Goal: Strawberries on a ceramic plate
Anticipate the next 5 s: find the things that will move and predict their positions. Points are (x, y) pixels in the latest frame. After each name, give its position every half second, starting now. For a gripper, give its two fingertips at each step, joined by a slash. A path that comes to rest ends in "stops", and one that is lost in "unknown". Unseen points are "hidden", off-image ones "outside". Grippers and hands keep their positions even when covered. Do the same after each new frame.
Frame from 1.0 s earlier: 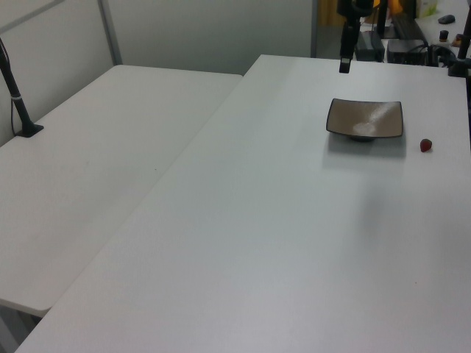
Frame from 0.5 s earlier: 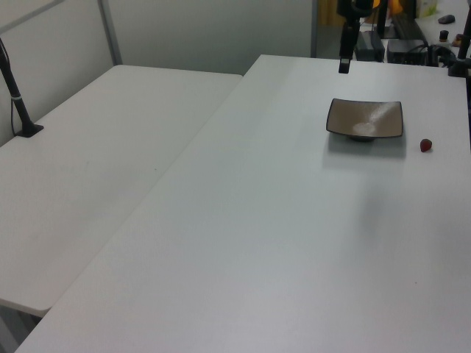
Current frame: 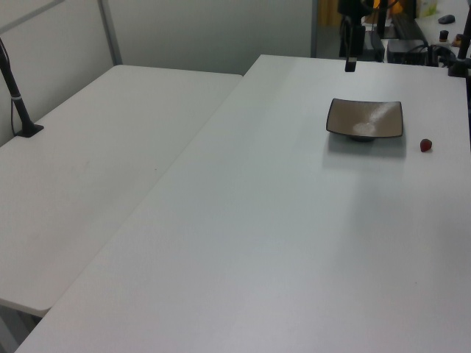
red strawberry: (426, 145) (426, 145) (426, 145) (426, 145) (426, 145) (426, 145) (426, 145) (425, 145) (425, 144) (424, 120) (405, 81)
gripper: (344, 58)/(350, 72) (355, 56)/(371, 67) (387, 62)/(403, 71) (415, 75)/(430, 84) (421, 99)/(432, 112) (422, 123)/(434, 137) (420, 134)/(431, 148) (424, 141)/(429, 146) (424, 140)/(428, 145) (427, 118)/(431, 123) (405, 74)/(409, 79)

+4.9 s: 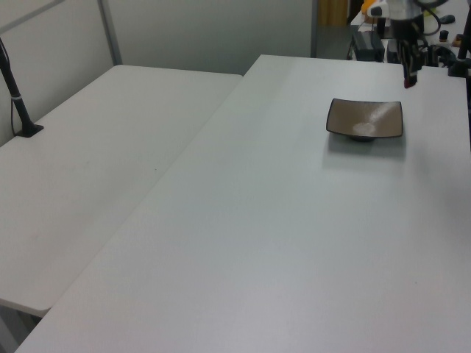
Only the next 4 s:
red strawberry: (409, 82) (384, 76) (373, 94) (364, 110) (360, 122) (359, 128) stops
gripper: (410, 80)/(414, 84) (383, 72)/(386, 77) (368, 89)/(371, 94) (363, 106)/(365, 110) (359, 114)/(362, 119) (354, 100)/(362, 114) (365, 56)/(373, 71) (372, 49)/(375, 64) (353, 61)/(347, 74)

